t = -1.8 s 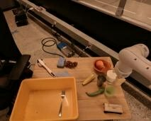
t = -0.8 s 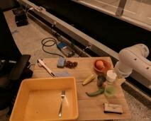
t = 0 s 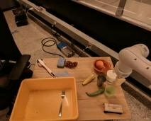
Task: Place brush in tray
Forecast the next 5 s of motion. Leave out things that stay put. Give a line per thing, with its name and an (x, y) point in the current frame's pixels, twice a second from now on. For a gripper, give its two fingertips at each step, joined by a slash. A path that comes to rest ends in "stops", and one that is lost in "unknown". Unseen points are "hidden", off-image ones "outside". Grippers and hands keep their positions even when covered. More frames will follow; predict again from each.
robot's right gripper: (117, 86)/(113, 72) (117, 85)/(113, 71) (108, 78)/(103, 64) (101, 76)/(96, 62) (100, 74)/(95, 60) (86, 69)/(81, 56) (69, 67)/(66, 54) (69, 67)/(66, 54) (63, 68)/(60, 56) (54, 71)/(52, 60) (50, 71)/(48, 61)

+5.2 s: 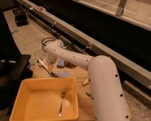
white dish brush: (46, 68) (46, 68) (46, 68) (46, 68) (45, 68) (44, 69) (44, 68) (46, 60) (51, 57) (49, 63) (45, 72)
robot's right gripper: (49, 72)/(48, 62) (49, 72)/(48, 62) (50, 71)/(50, 61) (48, 72)/(49, 63) (47, 73)/(48, 68) (48, 71)/(48, 70) (49, 70)/(49, 69) (50, 62)/(50, 61) (58, 58)/(58, 57) (56, 66)/(56, 65) (50, 74)/(50, 73)

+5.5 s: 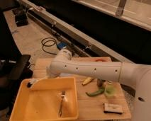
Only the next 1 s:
white dish brush: (41, 80) (40, 85) (43, 92)
robot's right gripper: (49, 77)/(48, 76) (51, 86)/(45, 78) (51, 90)/(41, 81)

